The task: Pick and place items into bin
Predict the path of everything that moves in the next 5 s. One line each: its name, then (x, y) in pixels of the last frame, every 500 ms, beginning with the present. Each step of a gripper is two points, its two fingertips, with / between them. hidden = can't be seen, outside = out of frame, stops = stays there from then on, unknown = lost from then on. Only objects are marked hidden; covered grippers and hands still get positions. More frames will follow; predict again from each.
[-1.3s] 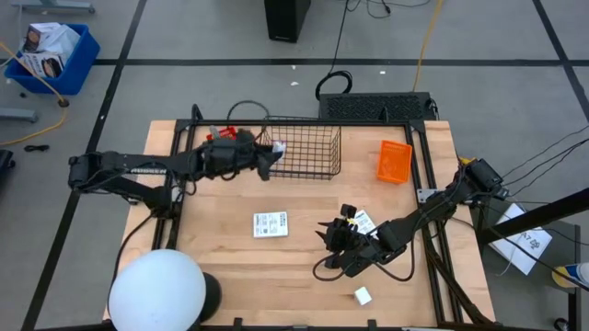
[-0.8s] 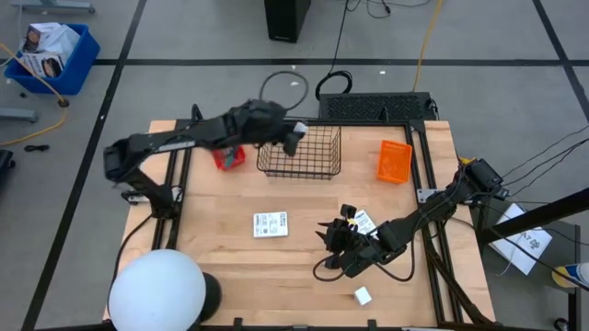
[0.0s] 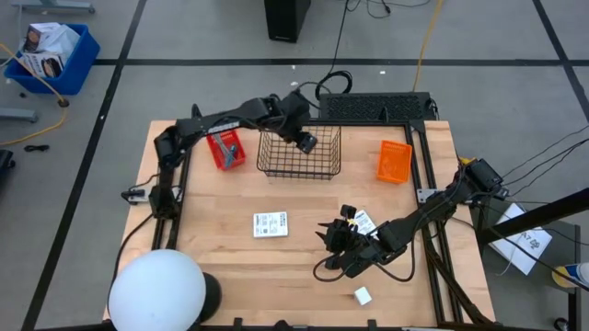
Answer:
small white charger cube: (305, 132) hidden hidden hidden hidden (300, 165) stops
robot's left gripper: (302, 139)/(309, 144) (298, 147)/(304, 151) (296, 153)/(302, 157) (296, 157)/(302, 162) (295, 159)/(301, 163) (291, 157)/(301, 165) (290, 150)/(299, 157) (297, 153)/(302, 161) (319, 186)/(319, 189) (322, 217)/(322, 218) (295, 227)/(295, 229)
robot's right gripper: (317, 230)/(319, 224) (319, 231)/(321, 224) (319, 232)/(321, 225) (319, 233)/(321, 226) (318, 235)/(320, 228) (318, 236)/(320, 229) (319, 236)/(321, 229) (326, 241)/(327, 234) (339, 251)/(341, 246) (352, 261)/(353, 259) (364, 270)/(364, 270)

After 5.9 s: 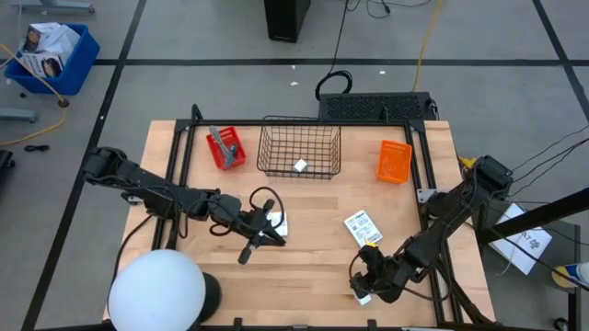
robot's right gripper: (351, 288)/(361, 282) (343, 295)/(348, 293) (331, 286)/(330, 281) (331, 287)/(336, 280) (334, 294)/(343, 287) (349, 299)/(360, 292) (358, 299)/(370, 292) (359, 294)/(370, 287) (357, 298)/(368, 291) (362, 297)/(373, 290) (362, 296)/(371, 290)

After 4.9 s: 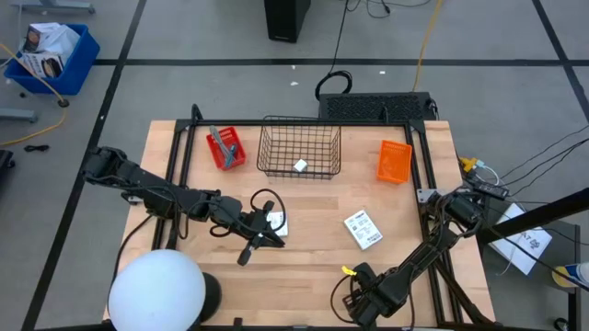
robot's right gripper: (363, 297)/(372, 291) (350, 276)/(358, 269) (328, 226)/(336, 219) (305, 167)/(313, 159) (303, 141)/(310, 135) (300, 149)/(306, 142) (303, 152)/(309, 146) stops

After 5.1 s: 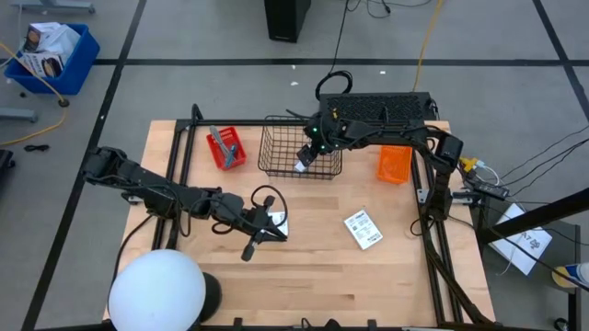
robot's left gripper: (288, 239)/(287, 241) (288, 238)/(287, 240) (288, 238)/(287, 240) (288, 238)/(287, 240) (288, 237)/(287, 239) (288, 237)/(288, 239) (289, 235)/(288, 237) (289, 234)/(289, 235) (290, 232)/(290, 234) (292, 230)/(291, 232) (304, 239)/(303, 241)
robot's right gripper: (301, 153)/(308, 147) (301, 154)/(308, 148) (300, 157)/(308, 149) (295, 158)/(303, 148) (292, 167)/(297, 154) (298, 228)/(297, 211) (321, 271)/(321, 255) (332, 267)/(338, 255) (339, 266)/(346, 254) (350, 249)/(351, 249) (369, 235)/(369, 235)

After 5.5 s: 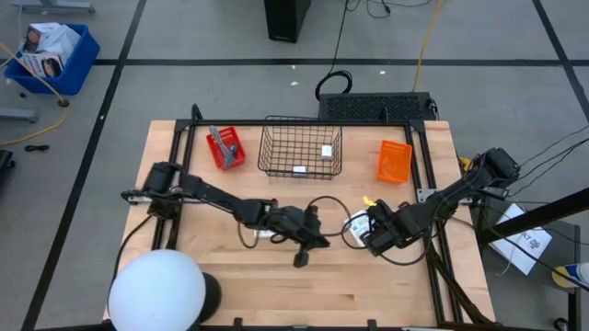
flat white box with green sides: (363, 229) (362, 229) (361, 230) (350, 232) (350, 232) (349, 232) (346, 233) (343, 235) (342, 236) stops
robot's left gripper: (329, 244)/(329, 246) (340, 239)/(340, 241) (338, 229)/(338, 230) (330, 237)/(330, 238) (330, 237)/(330, 239) (333, 235)/(333, 237) (331, 236)/(331, 238) (330, 237)/(331, 239) stops
robot's right gripper: (380, 223)/(380, 223) (388, 222)/(388, 222) (376, 227)/(376, 227) (360, 233)/(360, 233) (360, 231)/(360, 231) (364, 232)/(364, 232) (355, 234)/(355, 234) (353, 234)/(353, 234) (351, 237)/(351, 237) (349, 237)/(349, 237) (343, 237)/(343, 237)

